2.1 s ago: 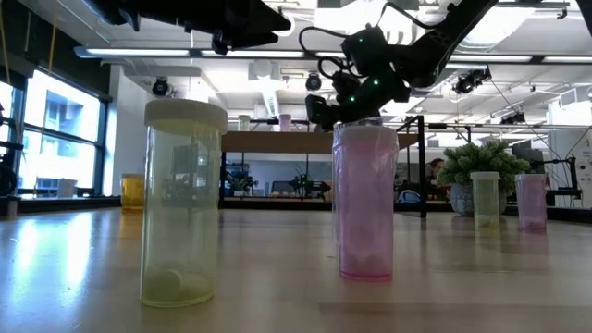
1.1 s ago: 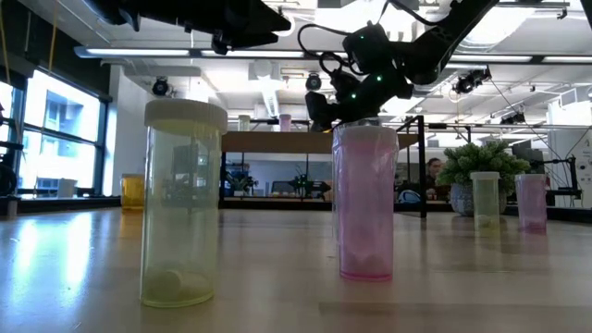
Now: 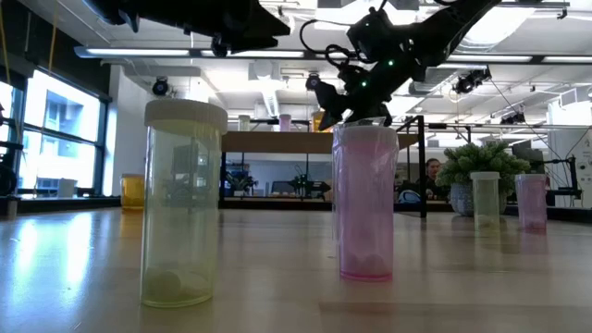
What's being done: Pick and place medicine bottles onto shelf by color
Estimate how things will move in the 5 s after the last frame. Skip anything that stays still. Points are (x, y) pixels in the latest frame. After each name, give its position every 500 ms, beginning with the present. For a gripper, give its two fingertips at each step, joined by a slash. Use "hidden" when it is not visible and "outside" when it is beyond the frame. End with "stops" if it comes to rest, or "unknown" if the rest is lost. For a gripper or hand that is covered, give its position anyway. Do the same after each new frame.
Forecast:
clear pill bottle: hidden hidden hidden hidden hidden hidden hidden hidden (348, 68) (369, 79) (367, 110)
robot's left gripper: (278, 43)/(290, 33) (275, 64)/(285, 56) (267, 78)/(273, 65) (254, 82)/(255, 64) stops
robot's right gripper: (319, 128)/(334, 133) (329, 99)/(340, 111) (346, 78)/(349, 98) (358, 87)/(351, 106) (361, 128)/(342, 139) (361, 173)/(341, 178) (358, 180)/(347, 182) (343, 118)/(337, 121) (341, 60)/(344, 60) (366, 68)/(373, 69) (359, 103)/(366, 104)

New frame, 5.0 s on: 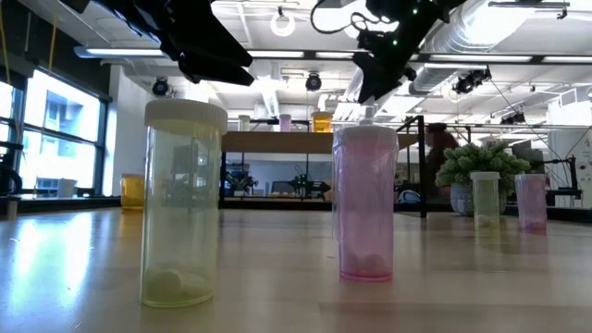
robot's left gripper: (253, 82)/(252, 65) (253, 81)/(251, 65) (253, 82)/(251, 65) (253, 81)/(251, 65) (253, 82)/(251, 65) (254, 81)/(251, 65) (249, 71)/(240, 46) (227, 23)/outside outside (220, 53)/outside (243, 119)/(138, 63)
robot's right gripper: (359, 103)/(366, 104) (362, 119)/(369, 120) (363, 121)/(370, 123) (363, 121)/(371, 123) (356, 116)/(367, 118) (357, 89)/(366, 93) (368, 87)/(375, 91) (390, 76)/(396, 84) (393, 73)/(400, 81) (391, 69)/(397, 77) (391, 69)/(397, 77)

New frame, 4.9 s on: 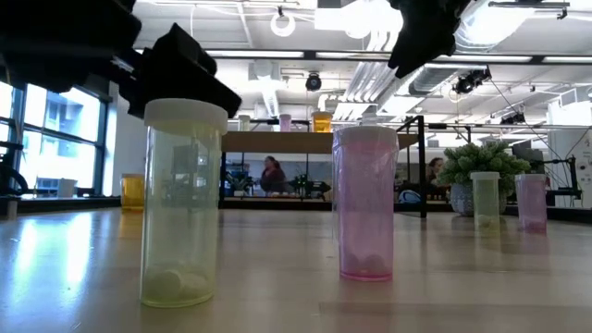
yellow-green pill bottle: (182, 203) (182, 203) (182, 203) (191, 199) (227, 124) (250, 83) (251, 83) (241, 110) (240, 117) stops
robot's left gripper: (234, 107)/(133, 43) (261, 134)/(166, 86) (268, 160)/(181, 125) (251, 153)/(213, 137) (269, 93)/(250, 76) (275, 43)/(272, 36) (259, 71)/(262, 71) (243, 103)/(248, 103) (242, 109)/(247, 109) (242, 117)/(248, 116) (242, 116)/(248, 116)

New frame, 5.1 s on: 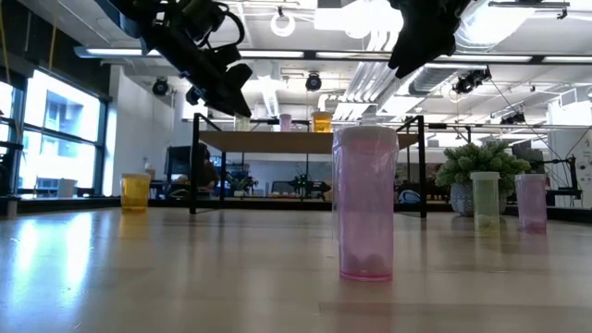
robot's left gripper: (242, 116)/(249, 116) (239, 115)/(249, 115) (238, 104)/(250, 102) (247, 77)/(256, 67) (256, 63)/(261, 49) (257, 77)/(261, 60) stops
robot's right gripper: (391, 69)/(397, 78) (391, 69)/(397, 78) (391, 69)/(397, 78) (406, 78)/(409, 84) (456, 112)/(455, 114) (495, 126)/(501, 131) (515, 144)/(527, 151) (512, 144)/(523, 151) (517, 170)/(530, 173) (517, 186)/(532, 186) (524, 191)/(531, 190)

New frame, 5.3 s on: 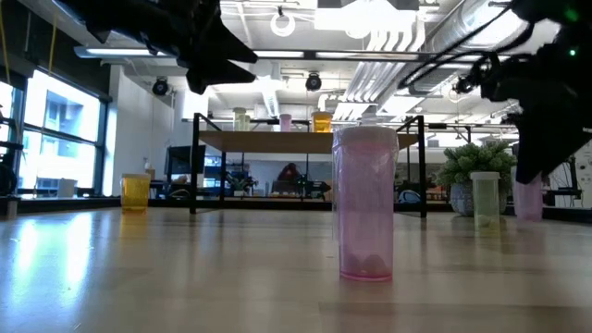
pink pill bottle: (527, 194) (445, 115) (382, 60) (352, 52) (331, 71) (307, 96) (288, 111) (286, 118) stops
robot's left gripper: (255, 79)/(258, 61) (249, 91)/(252, 76) (235, 112)/(238, 101) stops
robot's right gripper: (520, 180)/(528, 181) (442, 100)/(449, 103) (374, 47)/(380, 51) (348, 39)/(355, 43) (329, 68)/(335, 70) (304, 90)/(310, 92) (283, 101)/(289, 104) (284, 112)/(289, 114) stops

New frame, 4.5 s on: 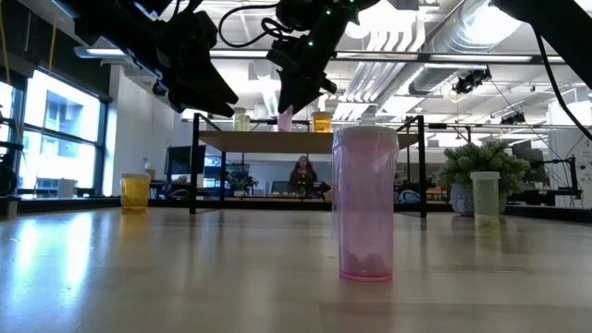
robot's right gripper: (281, 111)/(289, 114) (280, 111)/(289, 114) (280, 107)/(289, 110) (280, 86)/(289, 90) (293, 80)/(296, 88) (290, 118)/(292, 122) (285, 117)/(287, 120) (283, 117)/(286, 119) (288, 112)/(291, 114) (298, 89)/(299, 94) (332, 68)/(332, 74)

